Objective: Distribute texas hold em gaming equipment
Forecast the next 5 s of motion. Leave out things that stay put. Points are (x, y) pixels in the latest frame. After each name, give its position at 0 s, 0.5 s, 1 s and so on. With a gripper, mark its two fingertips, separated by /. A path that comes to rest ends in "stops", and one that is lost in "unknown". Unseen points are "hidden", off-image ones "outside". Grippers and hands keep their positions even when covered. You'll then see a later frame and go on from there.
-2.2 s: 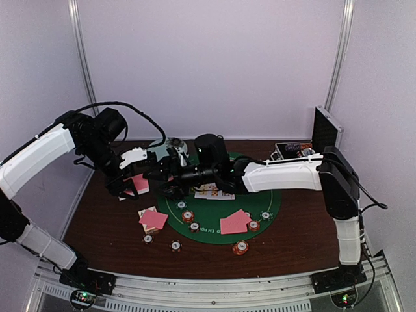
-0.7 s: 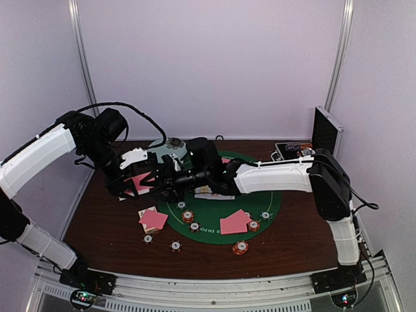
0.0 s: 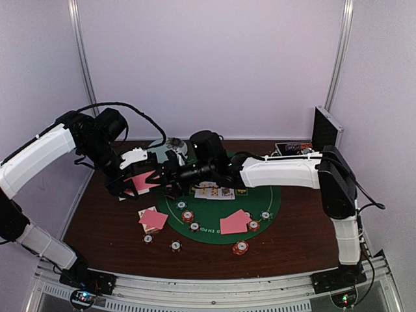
red-backed playing card: (144, 181) (145, 180) (152, 176) (173, 172) (215, 172) (239, 180) (245, 185) stops
robot's right gripper: (147, 181)/(153, 190) (148, 181)/(152, 186) (152, 181)/(152, 182) (175, 163)/(175, 164) (223, 169)/(223, 169) (245, 184)/(245, 184) (248, 186)/(248, 186) (249, 185)/(255, 190) (249, 167)/(262, 175) (200, 168)/(216, 178) (150, 181)/(165, 194)

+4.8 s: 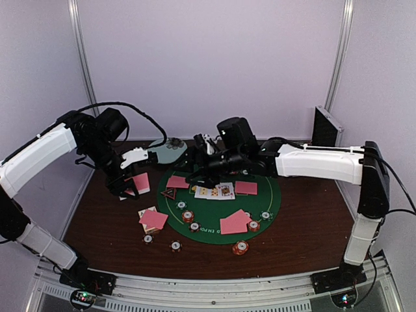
red-backed playing card: (136, 183) (136, 182) (134, 181) (134, 181) (135, 181) (135, 181) (138, 180) (143, 179) (144, 179) (145, 178) (150, 176)
robot's right gripper: (170, 169)/(186, 181) (141, 182)/(155, 195) (133, 180)/(146, 193) (137, 185)/(148, 198) (137, 181)/(147, 195) (134, 179)/(144, 193) (140, 181)/(149, 194) (148, 179)/(156, 190) (147, 176)/(150, 181) (152, 177)/(153, 178) (161, 174)/(161, 174)

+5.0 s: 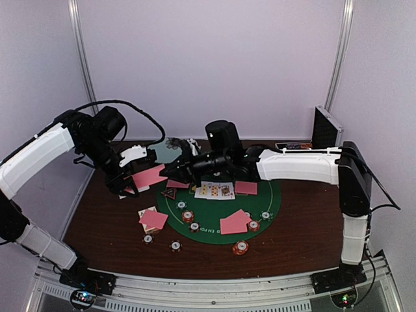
deck of red-backed cards: (133, 184) (133, 185) (133, 185) (132, 188) (131, 190) (128, 194) (121, 210) (121, 224) (125, 226) (125, 230) (125, 231)
red-backed playing card: (150, 176) (186, 169) (241, 177) (245, 189) (247, 195) stops
robot's left gripper: (136, 180)/(138, 196) (135, 180)/(137, 196) (134, 181)/(136, 196) (133, 185)/(135, 200) (133, 185)/(135, 201) (129, 190)/(132, 203) (120, 207)/(124, 220) (120, 218)/(123, 232) (125, 221)/(127, 235) (125, 212)/(128, 232) (118, 171)/(129, 189)
robot's right gripper: (161, 174)/(161, 174) (194, 167)/(195, 167) (247, 177)/(247, 177) (251, 187)/(251, 187) (254, 195)/(255, 195) (256, 194)/(264, 201) (262, 173)/(281, 185) (265, 176)/(285, 187) (267, 179)/(288, 190) (272, 170)/(293, 181) (296, 160)/(320, 167)

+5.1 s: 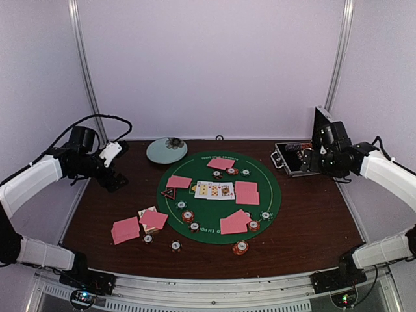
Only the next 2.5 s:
robot's left gripper: (114, 166)/(128, 182) (117, 182)/(135, 193) (115, 175)/(133, 185) (106, 182)/(127, 190) (102, 176)/(122, 180) (102, 177)/(122, 181)
robot's right gripper: (303, 163)/(327, 167) (320, 168)/(345, 170) (321, 175)/(344, 178) (321, 170)/(344, 175) (314, 169)/(336, 171) (312, 168)/(334, 170)

